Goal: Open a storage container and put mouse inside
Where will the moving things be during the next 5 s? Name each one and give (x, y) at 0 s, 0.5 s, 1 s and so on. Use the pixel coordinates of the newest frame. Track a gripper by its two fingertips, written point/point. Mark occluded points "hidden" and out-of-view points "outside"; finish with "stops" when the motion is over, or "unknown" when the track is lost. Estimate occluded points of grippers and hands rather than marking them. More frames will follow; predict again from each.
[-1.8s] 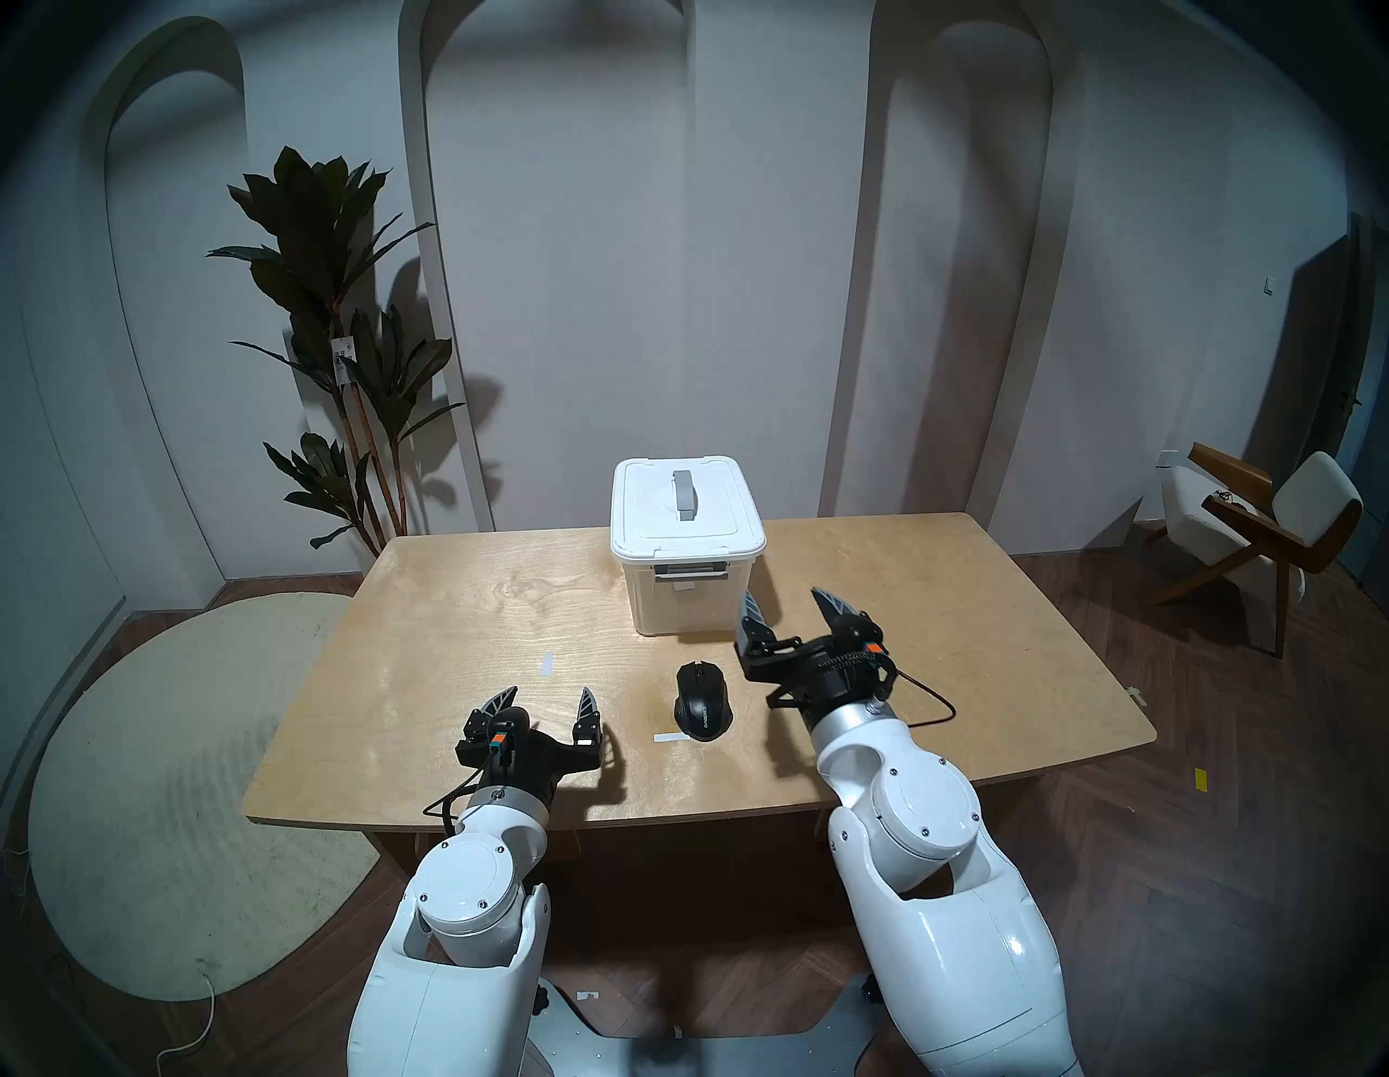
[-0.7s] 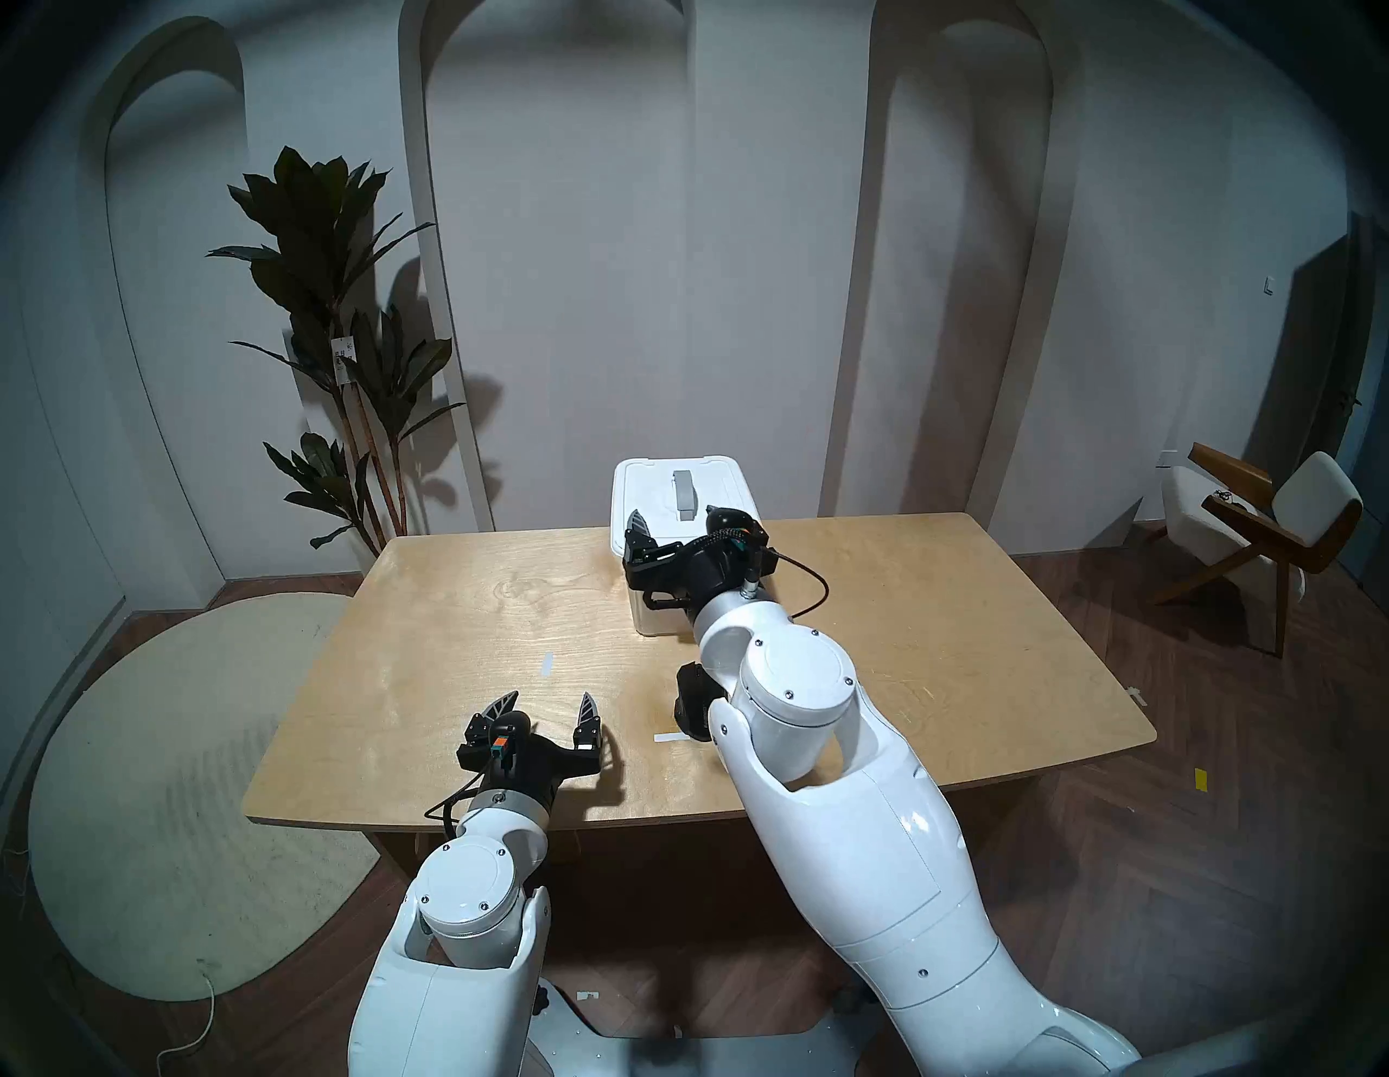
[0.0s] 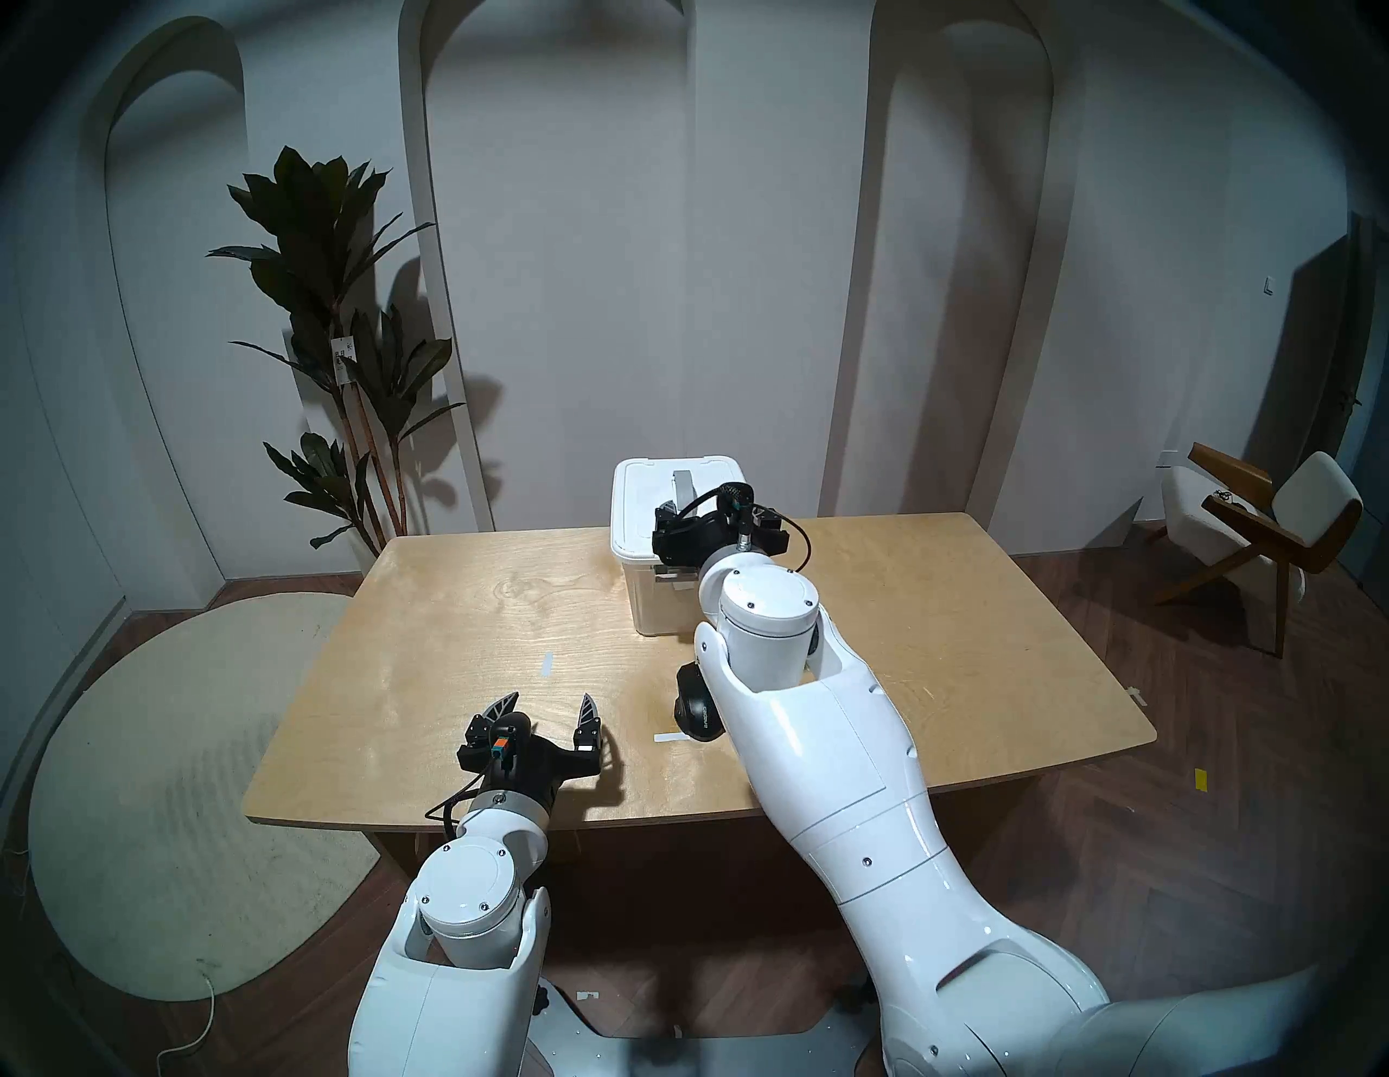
white container lid with grey handle: (686, 506) (686, 506) (686, 506) (686, 506) (684, 505) (680, 503) (671, 482) (720, 432) (769, 381) (861, 420) (925, 505)
robot's right gripper: (726, 503)/(664, 503) (730, 506)/(672, 503) (722, 502)/(666, 500) (717, 500)/(662, 499) (711, 495)/(657, 494) (698, 497)/(654, 495) (662, 466)/(654, 466) (669, 405)/(660, 404) (761, 357)/(752, 354) (868, 421)/(860, 418) (926, 496)/(919, 492)

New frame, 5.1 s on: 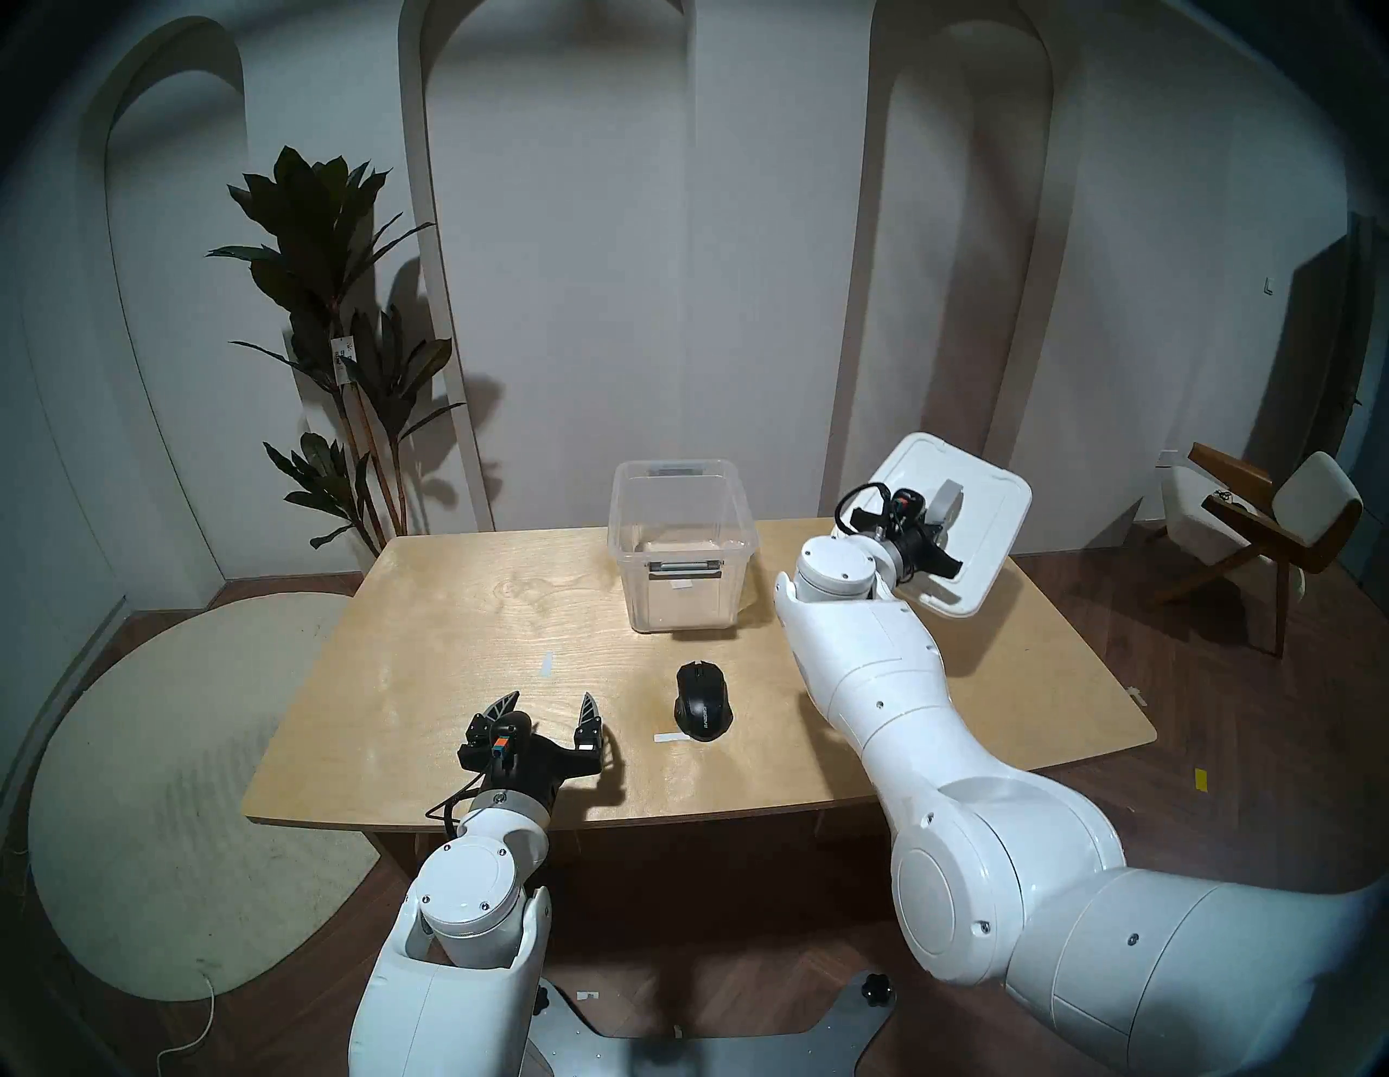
white container lid with grey handle: (935, 523) (922, 634) stops
robot's right gripper: (932, 519)/(925, 515) (948, 557)/(895, 534) (935, 543)/(878, 527) (997, 536)/(937, 525) (1067, 491)/(1002, 477) (1095, 505)/(1033, 496) (1077, 530)/(1021, 529) (1006, 538)/(958, 545) (1004, 543)/(970, 552) (1013, 558)/(981, 567) (1025, 549)/(990, 555)

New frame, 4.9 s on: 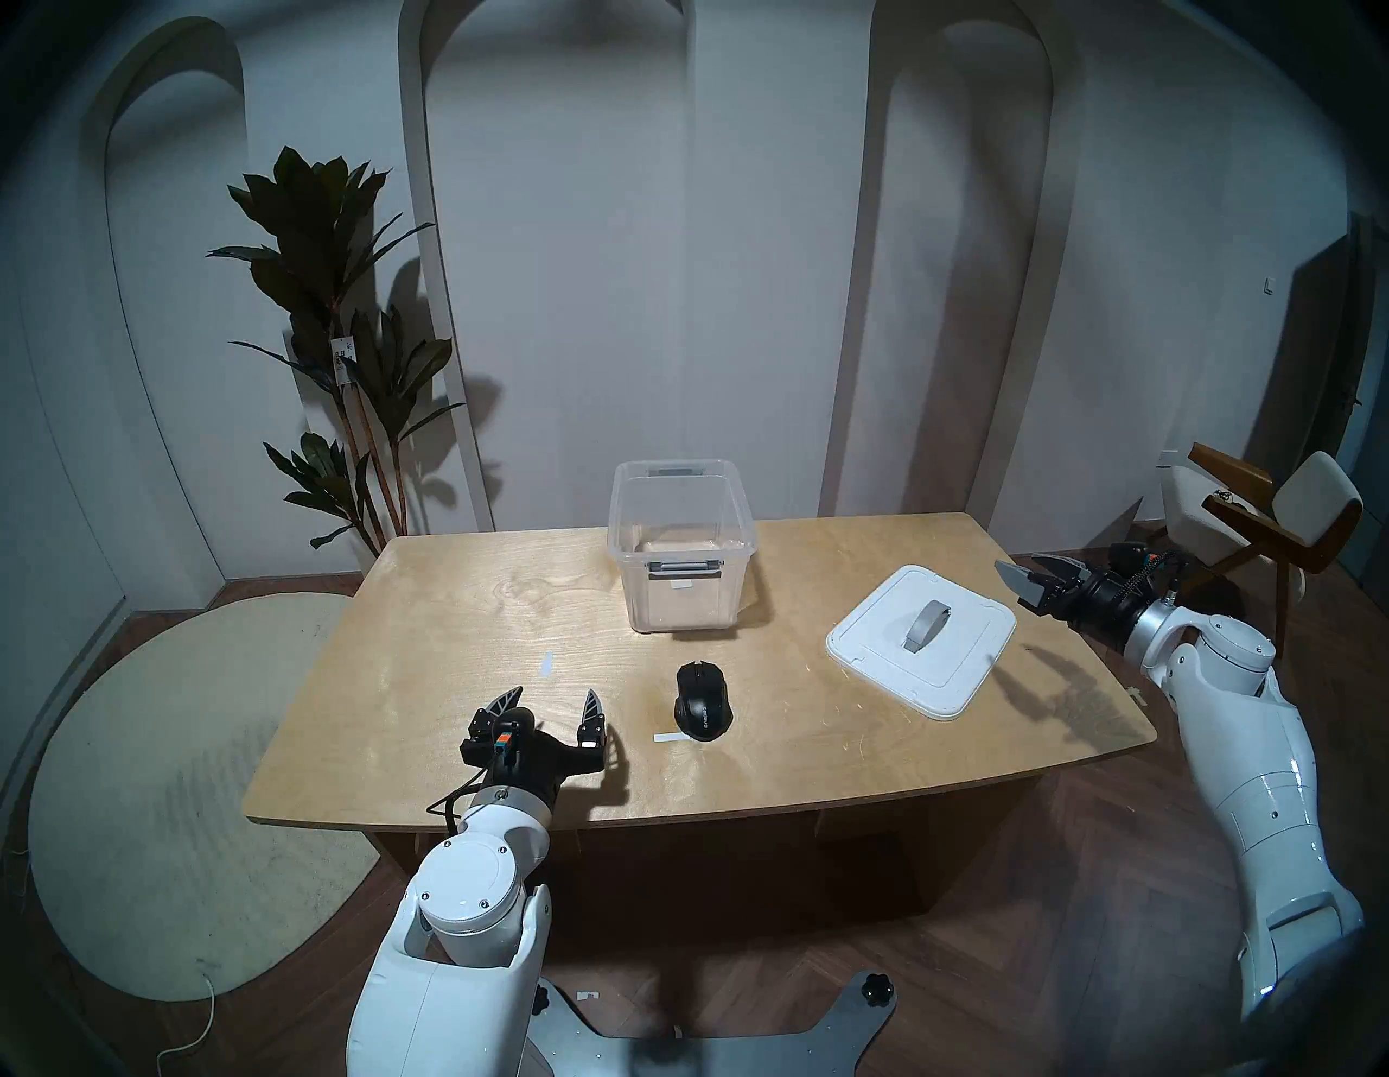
robot's left gripper: (520, 692)/(586, 695) (544, 684)/(608, 695) (568, 703)/(632, 714) (592, 699)/(656, 710) (624, 715)/(690, 732) (670, 718)/(735, 740) (680, 706)/(746, 722) (676, 727)/(740, 741) (674, 714)/(734, 724) (661, 699)/(719, 697) (670, 684)/(705, 681)
robot's right gripper: (1023, 552)/(988, 558) (1027, 536)/(992, 542) (1026, 535)/(992, 541) (1024, 553)/(990, 560) (1022, 552)/(988, 560) (1021, 552)/(988, 560) (1019, 574)/(985, 582) stops

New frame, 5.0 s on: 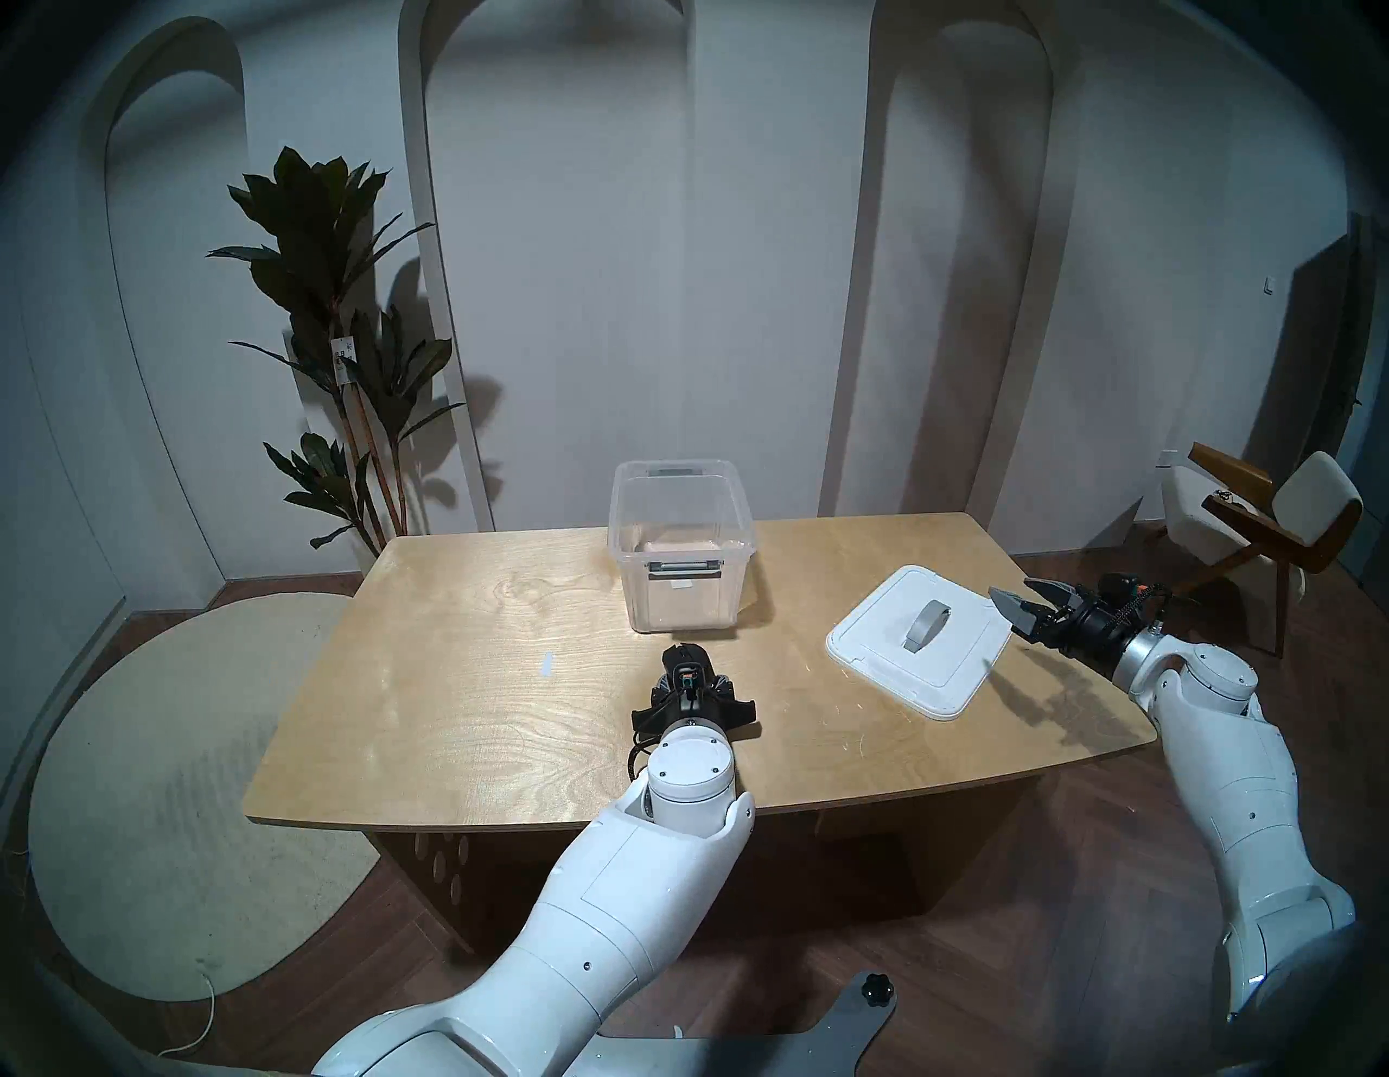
black computer mouse: (688, 680) (640, 686) (609, 597) (579, 507) (592, 476) (634, 483) (671, 490) (684, 499) (674, 560) (669, 597) (669, 597)
robot's left gripper: (670, 684)/(705, 681) (615, 690)/(650, 688) (528, 623)/(563, 622) (537, 502)/(576, 506) (574, 475)/(610, 485) (609, 480)/(643, 489) (659, 489)/(691, 498) (666, 490)/(697, 498) (660, 485)/(689, 492) (630, 457)/(683, 472) (575, 391)/(629, 410)

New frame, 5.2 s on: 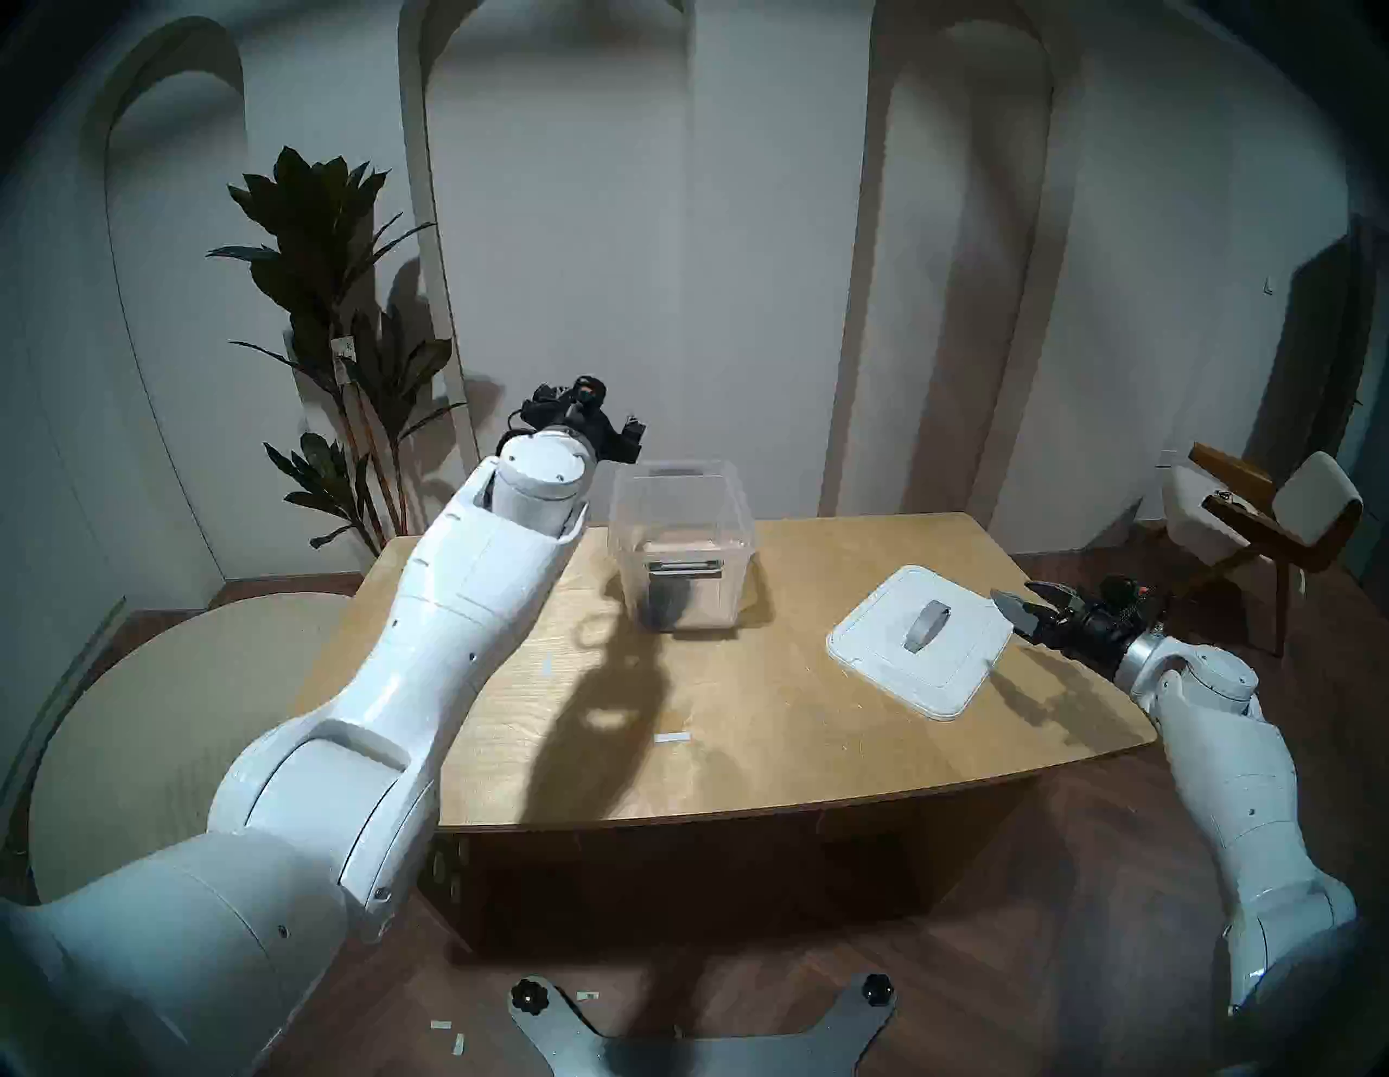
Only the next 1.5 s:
robot's left gripper: (564, 392)/(619, 414) (497, 409)/(557, 429) (488, 446)/(549, 455) (483, 464)/(544, 472)

